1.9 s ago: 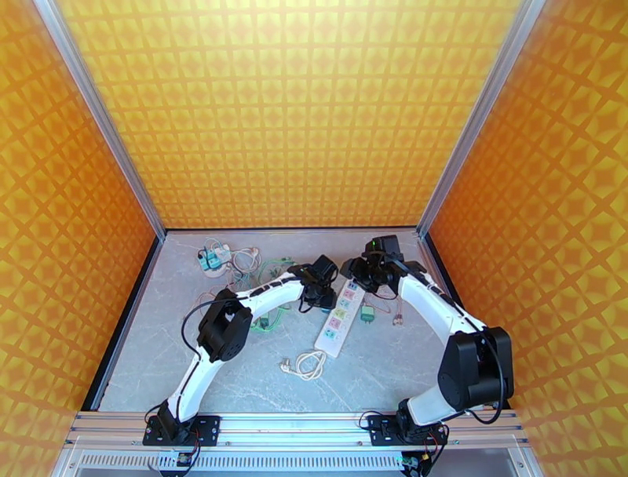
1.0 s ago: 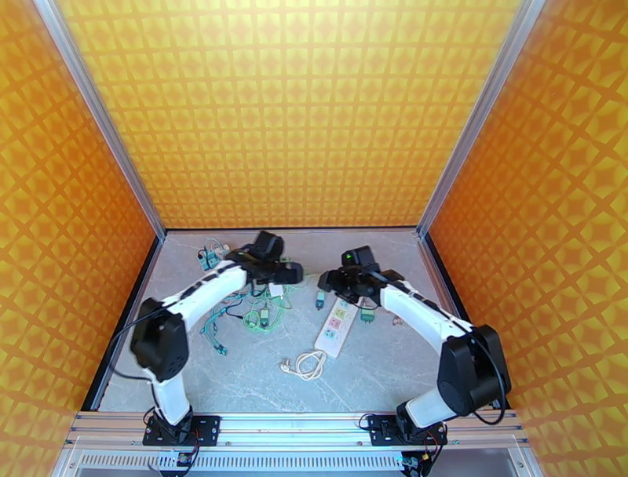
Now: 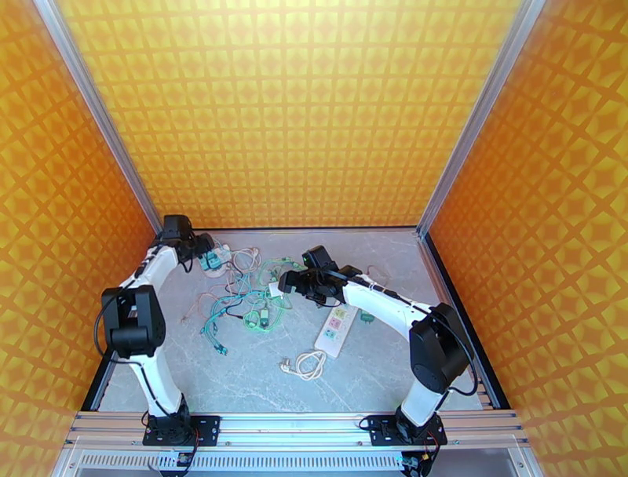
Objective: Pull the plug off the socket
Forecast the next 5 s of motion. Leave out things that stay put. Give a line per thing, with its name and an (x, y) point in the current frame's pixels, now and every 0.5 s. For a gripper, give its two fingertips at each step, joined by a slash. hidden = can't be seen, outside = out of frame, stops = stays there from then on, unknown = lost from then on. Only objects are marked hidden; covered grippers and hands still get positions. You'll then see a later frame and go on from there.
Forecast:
round pale pink socket: (214, 265) (214, 265) (221, 273) (232, 289) (236, 294) (251, 300) (277, 305) stops
teal charger with black cable: (214, 263) (214, 263) (223, 271) (231, 289) (235, 294) (253, 300) (282, 306) (284, 306) (286, 306) hidden hidden
teal charger with teal cable: (204, 262) (204, 262) (213, 269) (225, 283) (230, 287) (244, 293) (272, 301) stops
teal USB charger: (211, 255) (211, 255) (220, 263) (238, 280) (243, 284) (258, 289) (284, 293) (286, 293) (287, 293) hidden hidden
slim white charger: (221, 253) (221, 253) (226, 258) (233, 271) (236, 275) (246, 281) (269, 288) stops
long white power strip: (339, 317) (339, 317) (339, 317) (339, 317) (339, 317) (342, 317) (351, 319) (355, 320) stops
square white adapter: (276, 290) (276, 290) (276, 290) (279, 289) hidden hidden (300, 290) hidden hidden hidden hidden
light green charger with green cable: (264, 318) (264, 318) (264, 318) (272, 323) (278, 324) (301, 322) (332, 320) (336, 322) stops
left gripper: (213, 249)/(210, 241) (206, 239)/(203, 232) (214, 256)/(214, 249) (221, 276)/(223, 267) (225, 281)/(226, 272) (238, 290)/(240, 281) (262, 298)/(263, 291) (257, 294)/(257, 286) (252, 290)/(251, 281) (254, 295)/(253, 286) (256, 301)/(255, 292)
right gripper: (283, 292)/(281, 285) (286, 294)/(284, 286) (287, 295)/(285, 287) (276, 312)/(274, 304) (250, 319)/(248, 311) (275, 316)/(274, 307) (304, 313)/(303, 304) (298, 320)/(296, 310) (292, 327)/(289, 316) (288, 322)/(283, 311) (283, 317)/(278, 305)

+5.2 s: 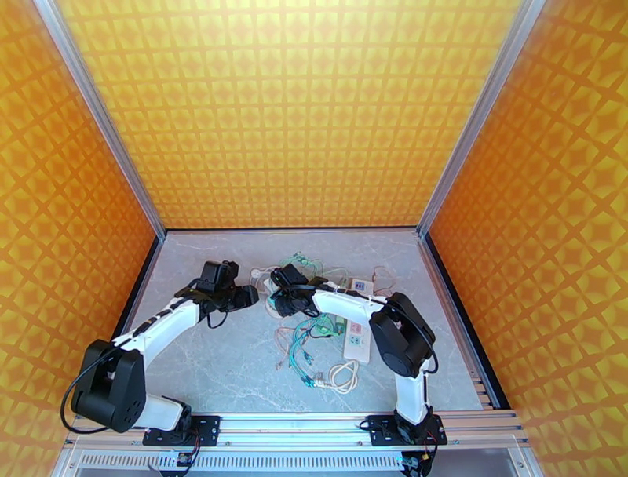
left gripper: (257, 303)/(256, 293) (261, 304)/(261, 294) (265, 305)/(267, 295) stops

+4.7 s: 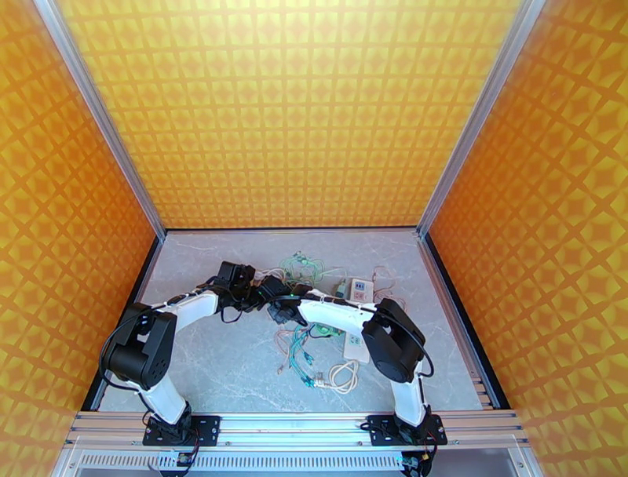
round pale pink socket: (280, 308) (280, 308) (280, 308) (268, 307) stops
teal charger with teal cable: hidden (275, 305) (276, 305) (262, 304) (258, 303) (258, 303) hidden hidden (258, 303) stops
slim white charger: hidden (274, 291) (275, 291) (263, 290) (260, 290) (260, 290) hidden hidden (260, 290) stops
left gripper: (268, 305)/(270, 295) (269, 305)/(271, 295) (269, 305)/(271, 295) (252, 305)/(253, 295) (237, 316)/(237, 307) (234, 313)/(233, 304) (219, 296)/(216, 287) (213, 295)/(209, 286) (209, 297)/(205, 288) (212, 299)/(208, 290) (236, 305)/(235, 296)
right gripper: (279, 322)/(275, 310) (285, 313)/(281, 303) (290, 307)/(286, 297) (295, 292)/(291, 282) (285, 266)/(280, 255) (269, 248)/(263, 236) (247, 300)/(240, 290) (242, 335)/(234, 325) (242, 367)/(231, 357) (251, 351)/(242, 340) (276, 306)/(272, 296)

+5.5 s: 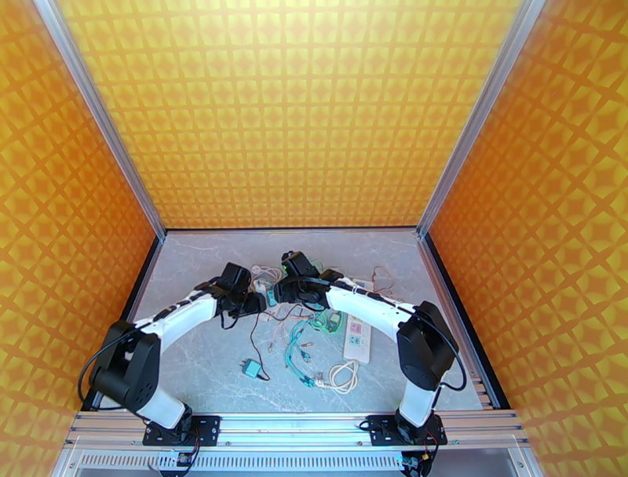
left gripper: (263, 313)/(265, 303) (254, 306)/(264, 302) (249, 306)/(260, 303) (248, 305)/(259, 303) (248, 305)/(260, 304) (248, 306)/(261, 305) (244, 305)/(255, 303) stops
right gripper: (278, 302)/(276, 293) (274, 303)/(271, 294) (268, 304)/(265, 295) stops

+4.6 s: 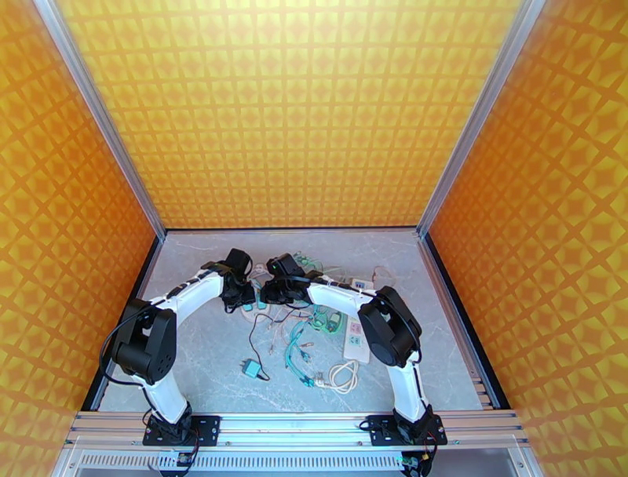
teal charger with teal cable: (247, 306) (248, 306) (248, 304) (246, 296) (245, 289) hidden hidden hidden hidden hidden hidden
left gripper: (242, 305)/(253, 303) (242, 305)/(254, 304) (242, 303)/(254, 302) (241, 296)/(253, 294) (240, 289)/(251, 287) (231, 267)/(243, 265) (222, 244)/(233, 241) (208, 238)/(219, 235) (190, 251)/(201, 248) (172, 265)/(183, 262) (164, 296)/(176, 291)
right gripper: (264, 303)/(261, 294) (264, 303)/(261, 294) (264, 304)/(261, 295) (263, 305)/(261, 297) (263, 307)/(261, 298) (271, 303)/(269, 294) (281, 298)/(279, 288) stops

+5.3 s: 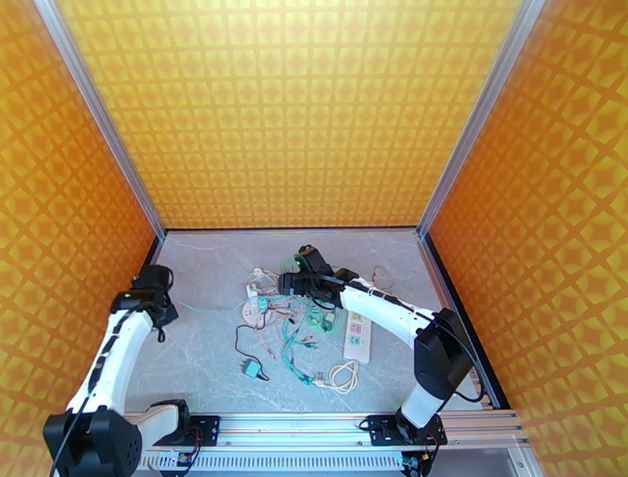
left gripper: (167, 323)/(178, 317) (172, 336)/(188, 324) (176, 336)/(195, 321) (182, 320)/(199, 306) (193, 314)/(208, 300) (201, 312)/(216, 298) (208, 314)/(224, 300) (222, 316)/(236, 303) (233, 320)/(245, 307) (237, 321)/(247, 308) (240, 322)/(249, 310)
right gripper: (281, 294)/(280, 285) (278, 297)/(276, 288) (274, 300)/(273, 291) (271, 305)/(269, 296) (268, 311)/(265, 301) (262, 314)/(259, 304) (257, 313)/(252, 303) (257, 313)/(251, 303) (258, 314)/(252, 305) stops

